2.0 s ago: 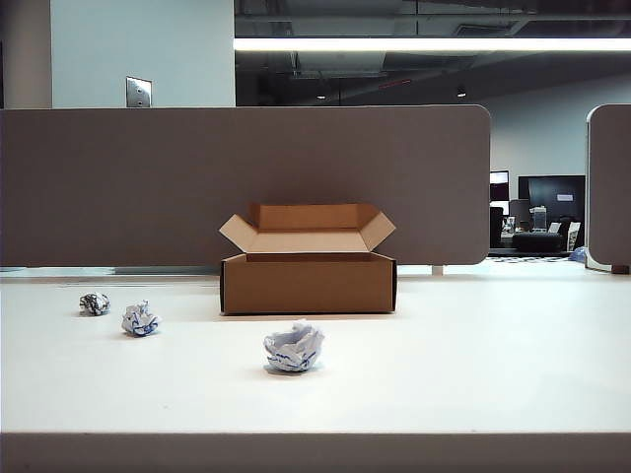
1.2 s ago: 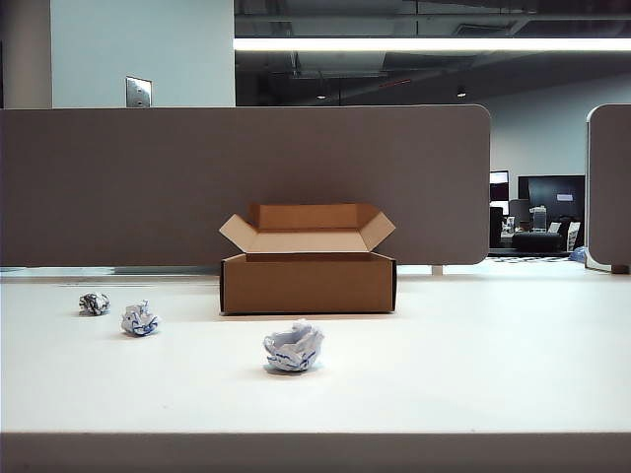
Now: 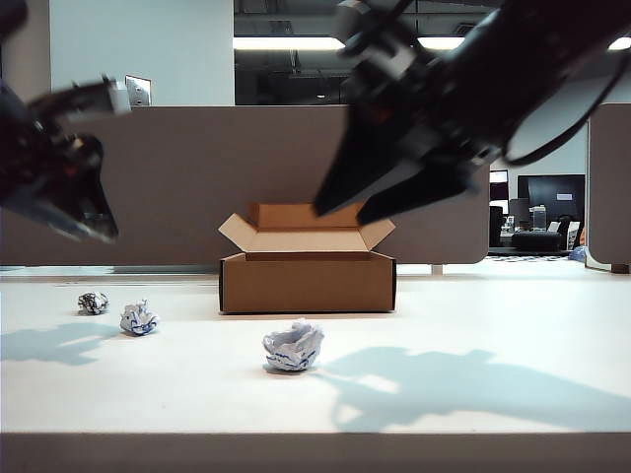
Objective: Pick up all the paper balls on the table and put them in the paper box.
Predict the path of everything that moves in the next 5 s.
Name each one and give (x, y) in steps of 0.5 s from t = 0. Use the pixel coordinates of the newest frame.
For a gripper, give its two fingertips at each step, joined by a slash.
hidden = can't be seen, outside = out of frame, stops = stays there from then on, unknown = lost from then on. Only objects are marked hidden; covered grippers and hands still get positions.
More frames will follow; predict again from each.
large white and blue paper ball: (293, 347) (293, 347) (293, 347) (293, 347) (293, 347) (293, 347) (294, 347) (298, 348) (297, 311) (323, 178) (337, 253)
small white and blue paper ball: (139, 319) (139, 319) (139, 319) (139, 319) (139, 319) (139, 319) (139, 319) (138, 319) (155, 283) (222, 177) hidden
robot's left gripper: (83, 237)/(114, 240) (121, 269)/(152, 267) (114, 296)/(150, 295) (121, 316)/(156, 314) (126, 324)/(165, 323) (124, 325)/(163, 325) (129, 326)/(168, 325) (141, 328)/(156, 328) (153, 307)/(164, 306) (219, 173)/(231, 171) (245, 209)/(272, 204)
robot's right gripper: (321, 211)/(361, 217) (272, 243)/(323, 244) (291, 275)/(345, 273) (278, 295)/(335, 296) (273, 347)/(333, 341) (254, 353)/(324, 347) (263, 354)/(315, 348) (281, 350)/(296, 348) (285, 329)/(295, 328) (316, 173)/(323, 173) (315, 215)/(352, 214)

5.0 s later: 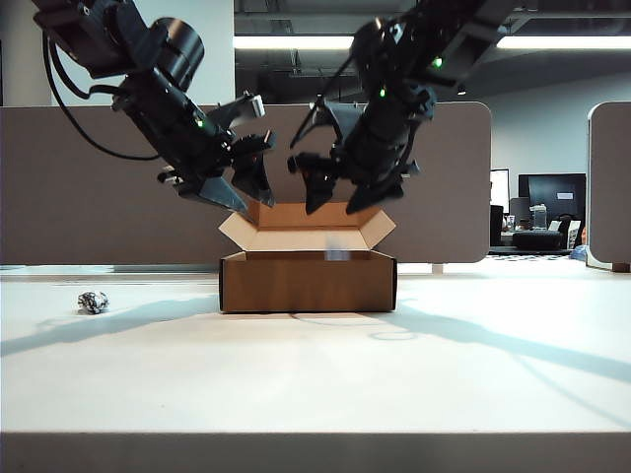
small white and black paper ball: (93, 304) (93, 304) (93, 304) (93, 304) (93, 304) (93, 303) (138, 267) (207, 211) hidden hidden hidden
robot's left gripper: (244, 207)/(272, 202) (177, 212)/(206, 216) (90, 242)/(137, 240) (75, 284)/(124, 286) (69, 294)/(118, 297) (77, 304)/(106, 306) (89, 300)/(103, 300) (147, 257)/(162, 255) (265, 193)/(291, 183) (254, 132)/(266, 126) outside
robot's right gripper: (314, 212)/(352, 211) (333, 195)/(374, 194) (354, 151)/(395, 149) (358, 161)/(400, 158) (359, 162)/(400, 159) (360, 165)/(402, 162) (361, 166)/(403, 163) (364, 167)/(405, 164) (391, 174)/(432, 169) (435, 102)/(451, 100) outside

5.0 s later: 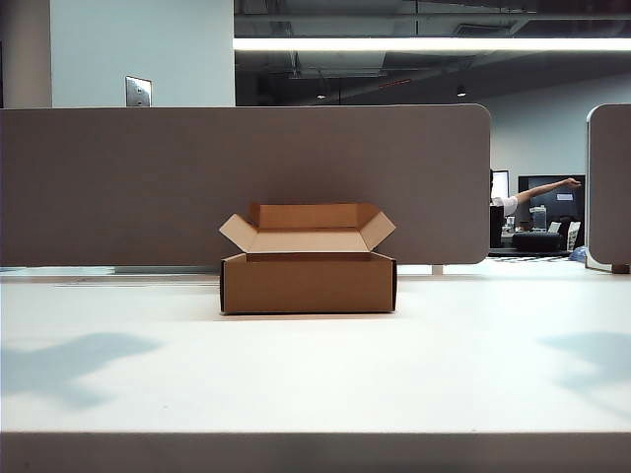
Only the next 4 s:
robot's left gripper: outside outside outside (12, 96)/(16, 95) (3, 136)/(6, 136) outside outside outside outside

